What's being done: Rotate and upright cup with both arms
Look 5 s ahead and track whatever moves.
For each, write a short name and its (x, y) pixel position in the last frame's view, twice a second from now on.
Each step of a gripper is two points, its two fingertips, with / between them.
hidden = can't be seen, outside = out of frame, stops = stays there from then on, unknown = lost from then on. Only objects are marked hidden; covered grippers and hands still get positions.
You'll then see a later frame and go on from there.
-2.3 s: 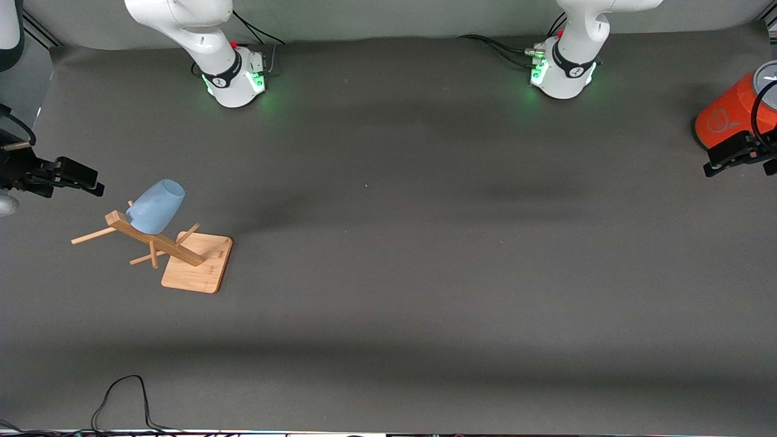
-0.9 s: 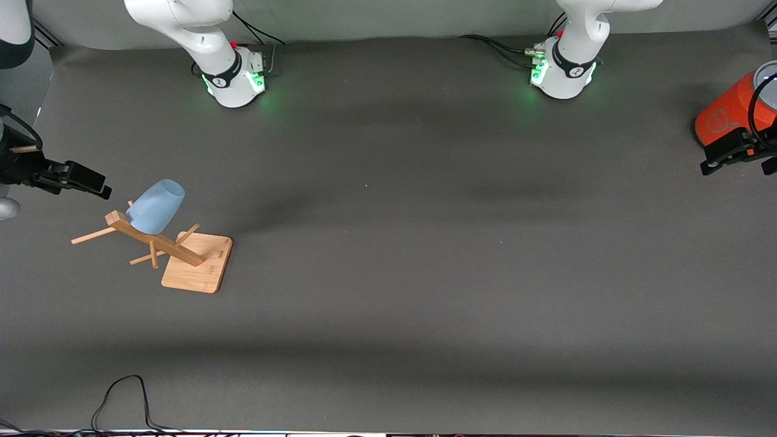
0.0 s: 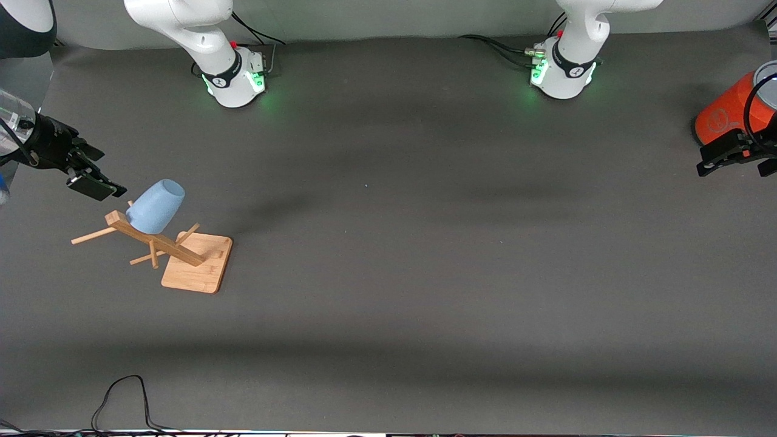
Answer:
light blue cup: (157, 206) (157, 206) (157, 206) (158, 207) (164, 204) (177, 193) (190, 183) (257, 163) (349, 167) (393, 182) (414, 195)
robot's right gripper: (101, 158)/(121, 192) (123, 175)/(140, 207) (142, 195)/(158, 226) (148, 199)/(162, 226) (149, 200)/(162, 225) (155, 193)/(170, 218) (179, 176)/(195, 200) (248, 155)/(263, 181) (342, 157)/(351, 184) (397, 172)/(399, 198) (406, 185)/(403, 209)

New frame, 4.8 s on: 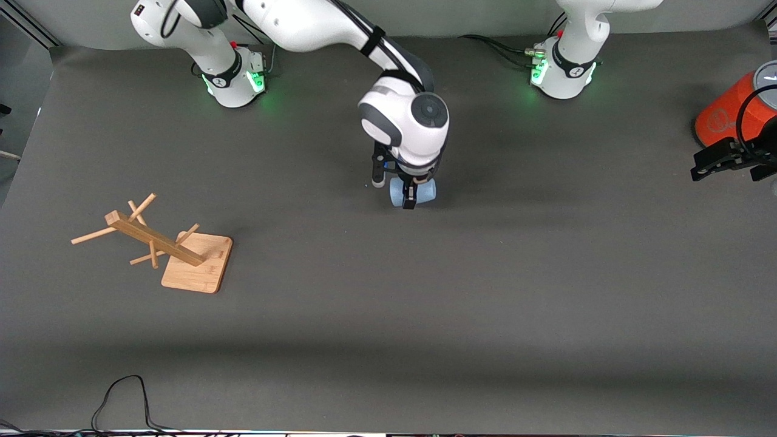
light blue cup: (413, 191) (415, 199) (416, 201) (416, 204) (416, 207) (416, 210) (416, 210) (416, 210) (417, 210) (421, 209) (427, 209)
robot's left gripper: (696, 176)/(752, 176) (696, 175)/(752, 174) (698, 178)/(754, 175) (688, 178)/(743, 175) (620, 187)/(670, 184) (477, 195)/(520, 189) (413, 194)/(445, 182) (390, 205)/(419, 191) (393, 206)/(417, 195) (409, 201)/(416, 197) (417, 196)/(420, 195)
robot's right gripper: (406, 180)/(405, 204) (409, 187)/(407, 211) (410, 186)/(407, 214) (414, 186)/(410, 216) (362, 166)/(363, 205) (229, 169)/(246, 207) (116, 181)/(150, 203) (60, 195)/(104, 200) (47, 202)/(95, 200) stops

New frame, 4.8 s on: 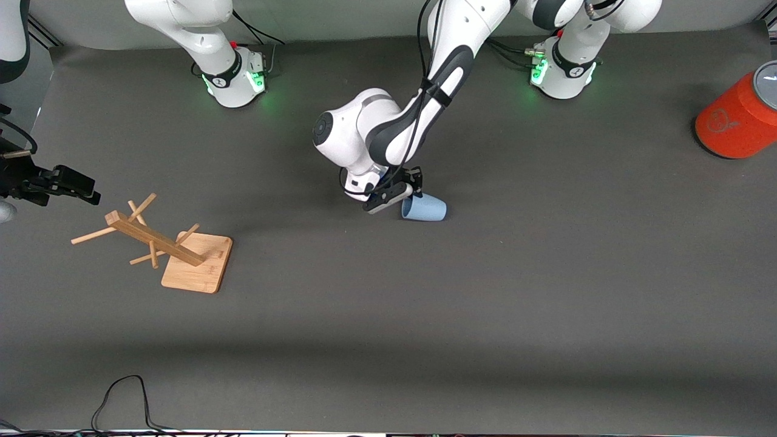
light blue cup: (424, 208) (431, 210) (446, 213) (498, 220) (464, 214) (437, 207) (432, 204) stops
robot's left gripper: (415, 197)/(420, 195) (421, 195)/(423, 194) (456, 204)/(458, 204) (536, 217)/(538, 217) (475, 213)/(477, 212) (446, 200)/(448, 200) (443, 199)/(445, 199) (430, 200)/(454, 195) (462, 209)/(498, 200) (617, 235)/(658, 223) (661, 221)/(708, 215)

